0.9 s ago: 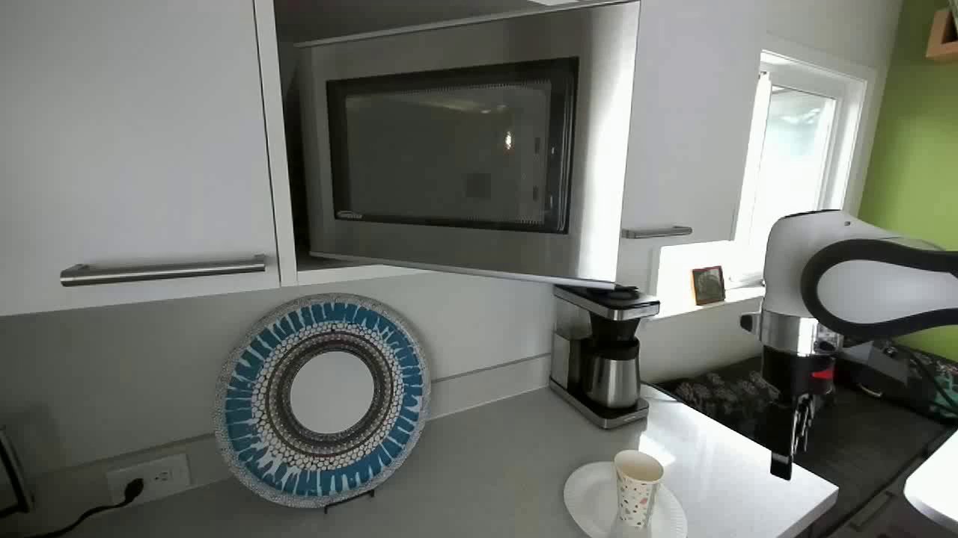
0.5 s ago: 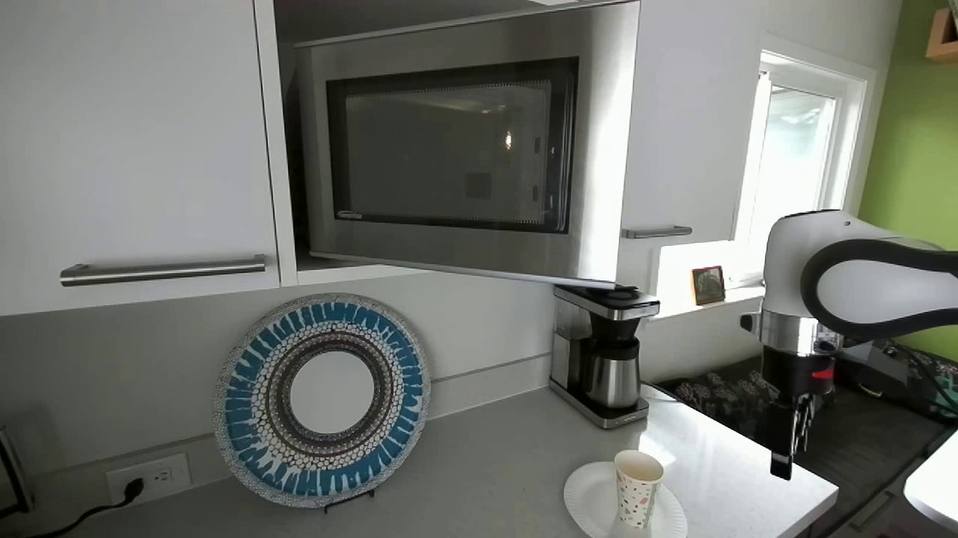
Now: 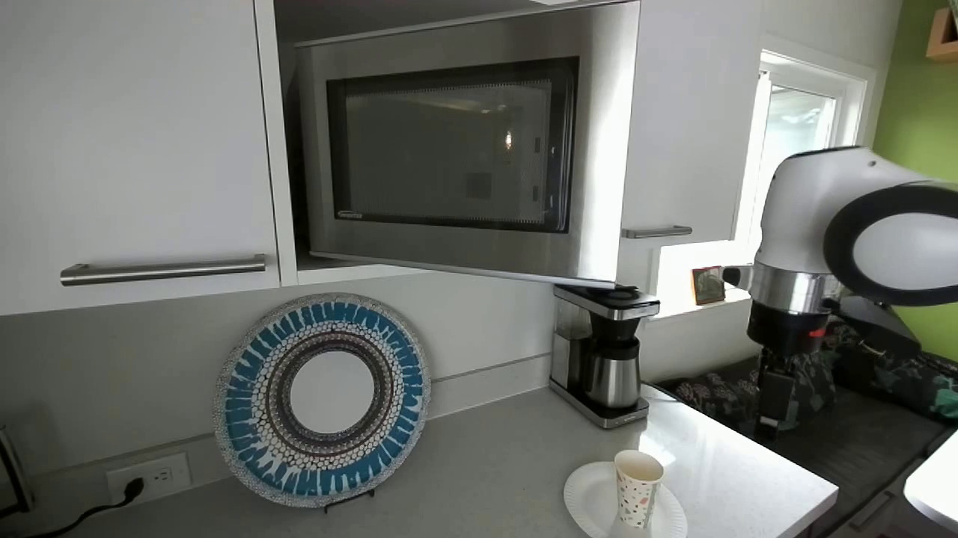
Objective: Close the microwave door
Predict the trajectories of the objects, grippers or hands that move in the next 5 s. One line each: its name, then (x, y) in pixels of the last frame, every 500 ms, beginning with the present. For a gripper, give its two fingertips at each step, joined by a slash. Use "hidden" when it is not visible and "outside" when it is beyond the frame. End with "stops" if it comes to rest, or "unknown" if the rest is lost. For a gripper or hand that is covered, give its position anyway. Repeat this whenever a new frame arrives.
gripper: (764, 401)/(764, 435) (725, 318)/(738, 356) (710, 304)/(724, 341) (709, 272)/(713, 294) (705, 236)/(707, 231) (664, 207)/(663, 188) (634, 205)/(635, 189) (620, 211)/(617, 216) (609, 193)/(599, 207) (615, 180)/(600, 204) (616, 177)/(589, 202)

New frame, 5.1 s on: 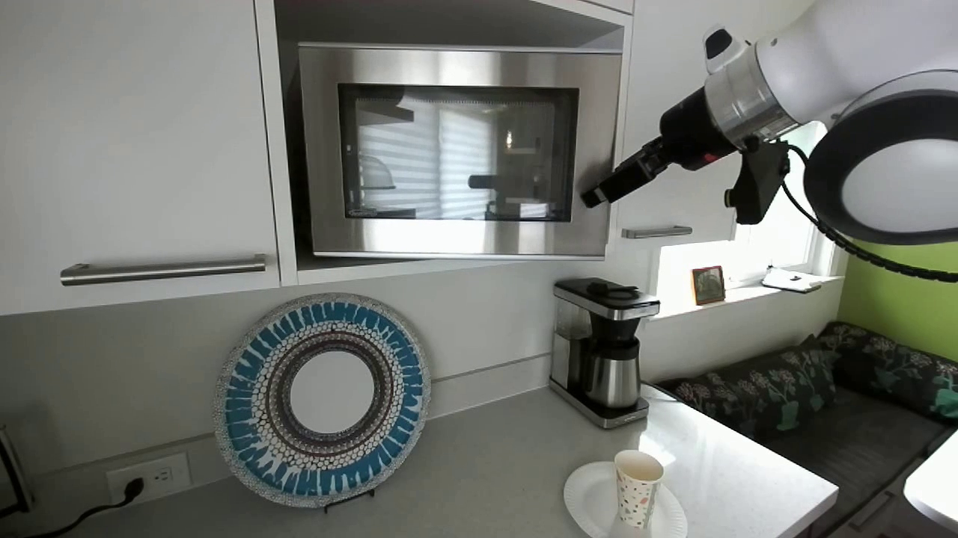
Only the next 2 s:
gripper: (617, 175)/(587, 201) (628, 159)/(586, 183) (671, 149)/(622, 173) (644, 161)/(611, 172) (588, 160)/(587, 160)

